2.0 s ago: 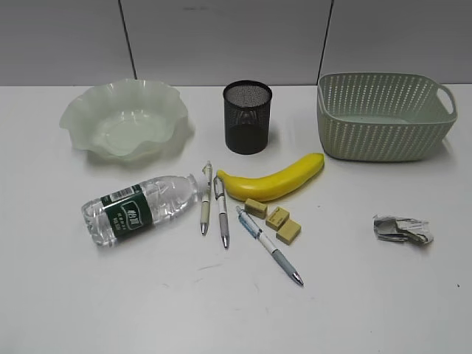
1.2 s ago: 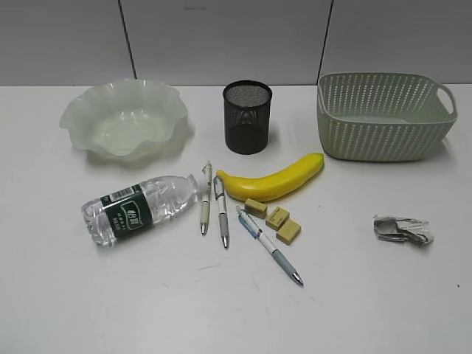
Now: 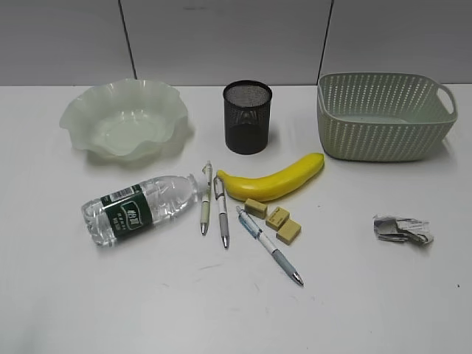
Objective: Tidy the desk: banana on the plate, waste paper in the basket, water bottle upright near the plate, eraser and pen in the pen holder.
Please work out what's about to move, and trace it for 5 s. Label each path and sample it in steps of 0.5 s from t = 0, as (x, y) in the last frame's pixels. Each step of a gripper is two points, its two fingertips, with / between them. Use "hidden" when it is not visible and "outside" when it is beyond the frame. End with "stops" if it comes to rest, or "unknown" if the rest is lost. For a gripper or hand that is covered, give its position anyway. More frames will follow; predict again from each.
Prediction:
yellow banana: (271, 183) (271, 183) (271, 183) (271, 183) (271, 183) (271, 183) (277, 154) (255, 86) (159, 20) (111, 70) (127, 110)
robot's left gripper: outside outside (164, 72)/(192, 86) (256, 118)/(278, 140) (289, 154)/(309, 180) (276, 169)/(296, 196) (283, 161)/(295, 176) (276, 76)/(291, 93) (160, 5)/(177, 21) (121, 70)/(138, 76) (130, 99)/(148, 106)

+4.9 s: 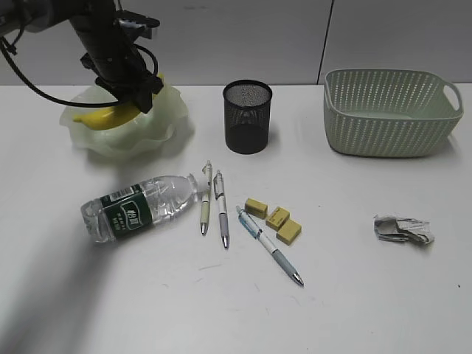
yellow banana: (123, 108) (147, 117) stops
crumpled waste paper: (403, 229) (403, 229) (403, 229) (403, 229) (403, 229) (403, 229) (403, 229) (403, 229) (403, 229) (397, 222) (399, 40)
robot's left gripper: (130, 101)/(147, 107) (116, 66)/(139, 73) outside outside stops
robot's right gripper: outside outside outside outside outside outside outside (443, 211)/(470, 180) (393, 235)/(416, 212) (396, 220)/(396, 219) (400, 43)/(401, 43)

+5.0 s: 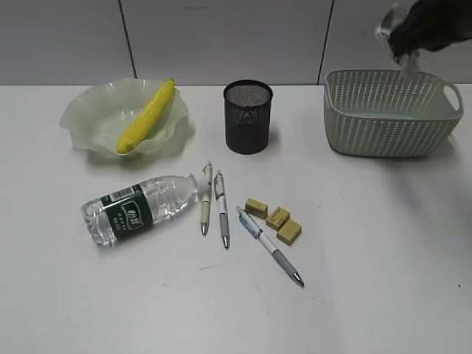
robot's left gripper: outside outside outside outside outside outside outside (80, 111)/(112, 129) (153, 150)/(175, 176) (151, 174)/(171, 200) (151, 185)/(167, 212)
robot's right gripper: (400, 43)/(401, 43) (365, 61)/(367, 60) (344, 73)/(380, 60) (399, 49)/(441, 34) outside outside stops

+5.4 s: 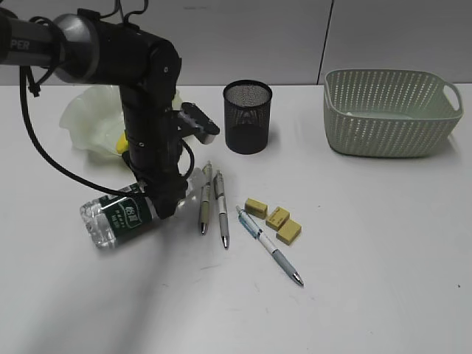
water bottle with green label: (142, 207) (144, 181) (120, 142) (112, 143) (112, 157) (112, 165) (113, 163) (113, 166) stops
robot's left gripper: (151, 190)/(167, 212) (150, 169)/(170, 189) (125, 121)/(151, 140) (76, 115)/(110, 131) (93, 140)/(126, 152) (96, 153)/(128, 160) (98, 146)/(130, 152) (95, 151)/(134, 159) (92, 150)/(133, 159) (56, 135)/(101, 147) outside

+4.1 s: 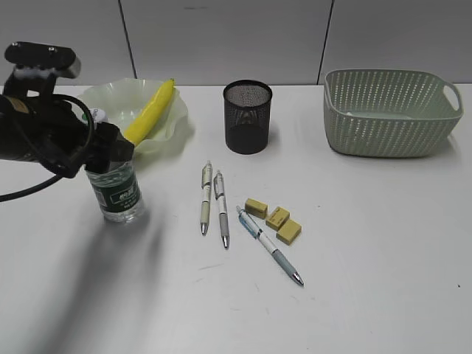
blue and white pen: (269, 246) (269, 246) (269, 246) (269, 246) (269, 246) (269, 246) (269, 246) (269, 246) (268, 246) (259, 191) (243, 99)
robot's left gripper: (87, 144)/(129, 153) (34, 129)/(80, 142) outside outside stops
robot's right gripper: outside outside outside outside outside (358, 203)/(387, 176) (282, 247)/(309, 225) (270, 254)/(295, 235) (275, 261)/(291, 247) (280, 258)/(285, 253) (266, 165)/(272, 162)

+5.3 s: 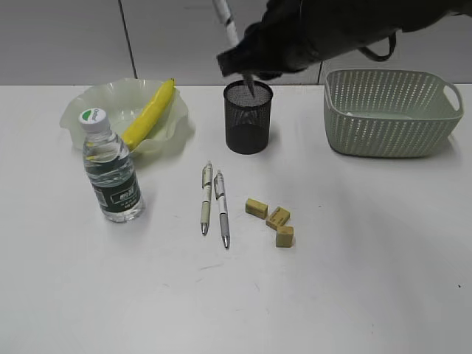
blue and white pen: (234, 41) (252, 33) (250, 58) (244, 97) (240, 105) stops
robot's left gripper: outside outside outside outside outside outside outside outside (74, 107)/(107, 97) (177, 153)/(213, 147) (180, 163)/(214, 166)
robot's right gripper: (244, 66)/(251, 64) (254, 26)/(260, 25) (249, 80)/(254, 79) (237, 89)/(261, 83) (262, 50)/(293, 41) (405, 50)/(447, 31) outside outside stops

